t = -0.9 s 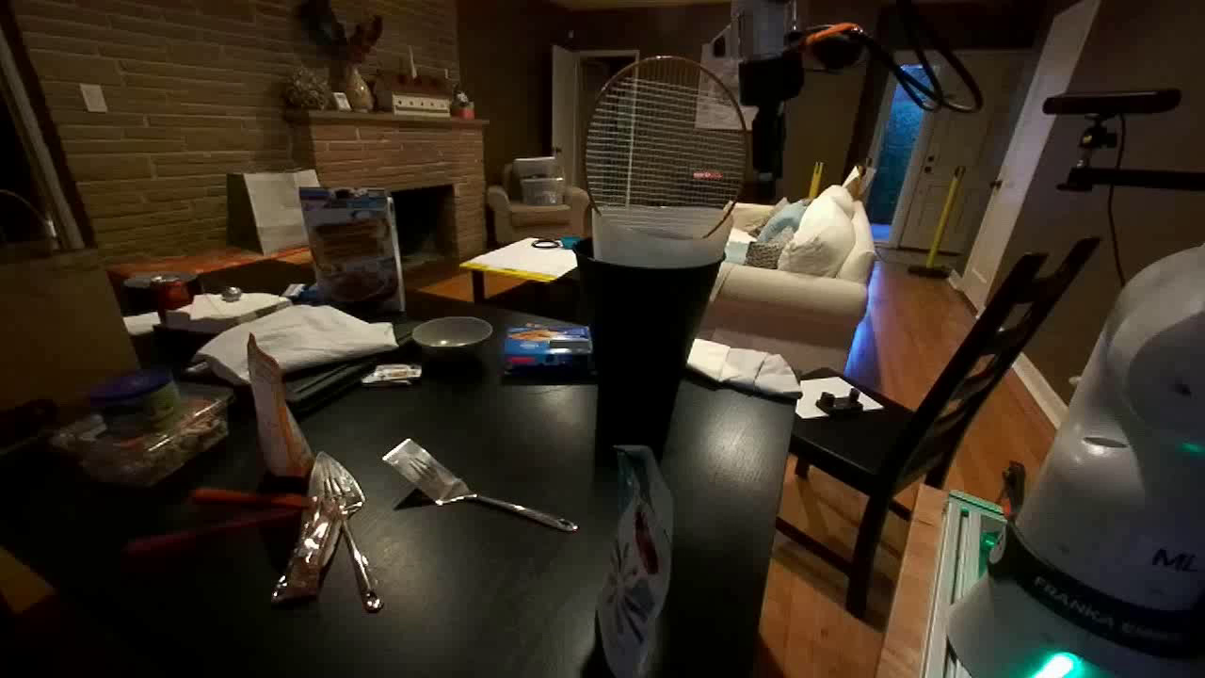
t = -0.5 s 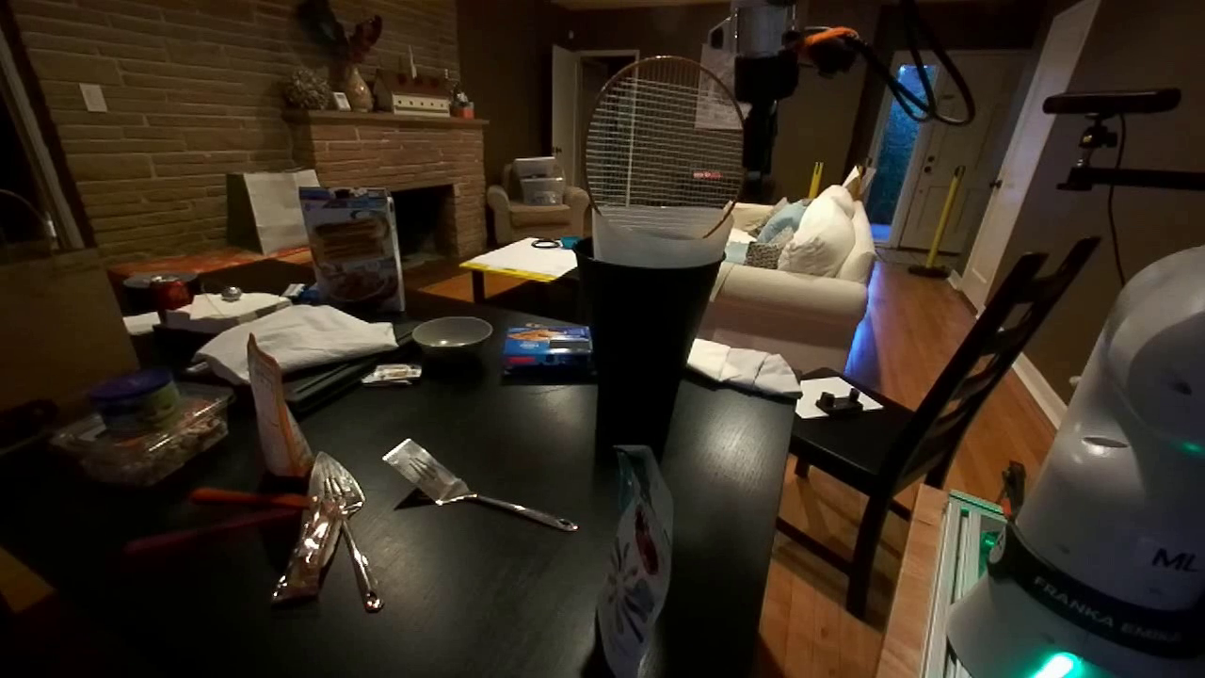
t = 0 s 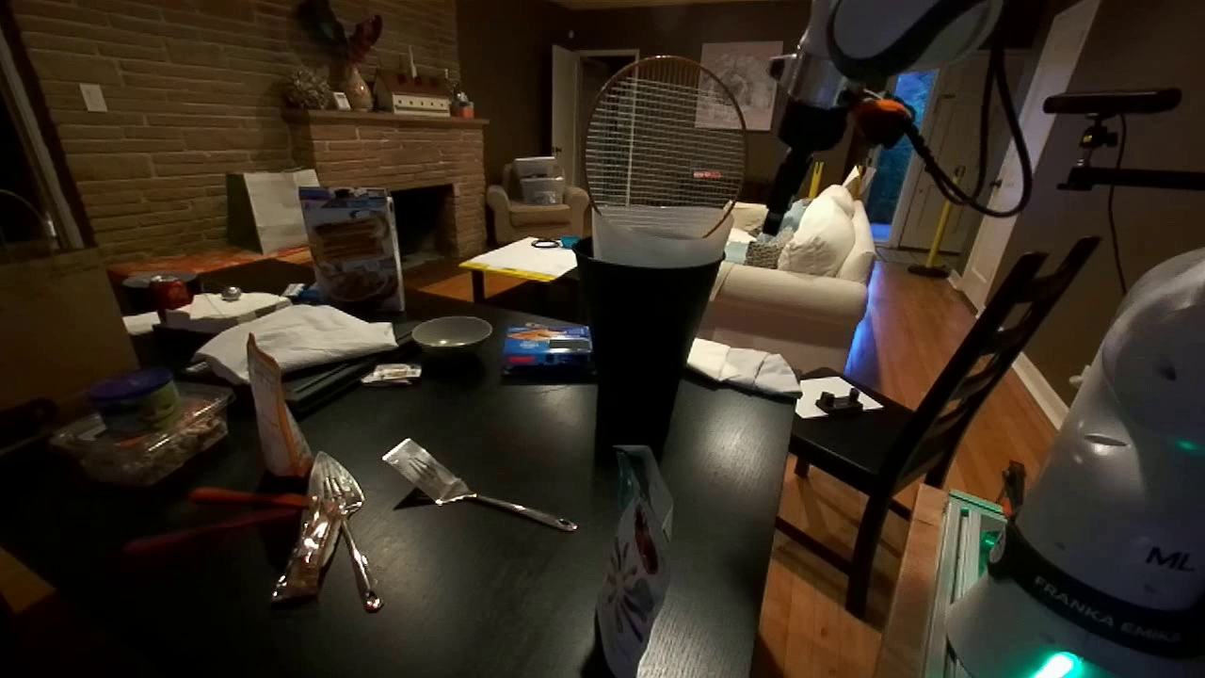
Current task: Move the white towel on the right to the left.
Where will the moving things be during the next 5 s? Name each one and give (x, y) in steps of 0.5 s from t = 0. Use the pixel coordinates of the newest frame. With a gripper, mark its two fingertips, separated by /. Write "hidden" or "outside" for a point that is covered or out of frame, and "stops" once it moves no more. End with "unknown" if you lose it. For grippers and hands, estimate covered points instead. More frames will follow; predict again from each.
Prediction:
gripper: (784, 209)/(771, 233) (826, 277)/(809, 302) (821, 292)/(803, 316) (797, 319)/(778, 345) (790, 337)/(771, 363) (742, 359)/(723, 381) (750, 350)/(728, 369) (729, 359)/(707, 375) (725, 367)/(712, 377) (720, 369)/(718, 371) (718, 391)/(716, 392)

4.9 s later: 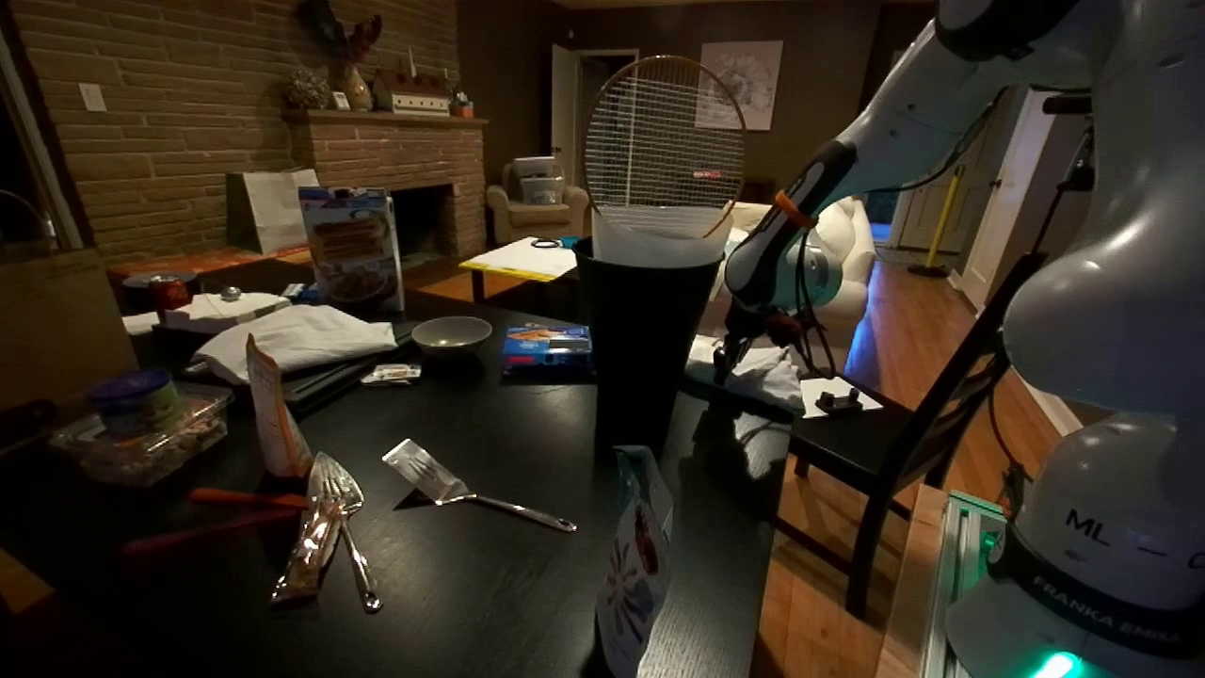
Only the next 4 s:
white towel: (740, 375) (722, 423) (703, 433) (609, 432) (565, 440) (521, 449) (494, 455) stops
gripper: (722, 382)/(721, 383) (692, 433)/(691, 434) (679, 444)/(679, 446) (596, 449)/(596, 451) (574, 441)/(575, 444) (513, 419)/(515, 423) (502, 400)/(509, 419) (545, 372)/(560, 397) (553, 361)/(568, 387)

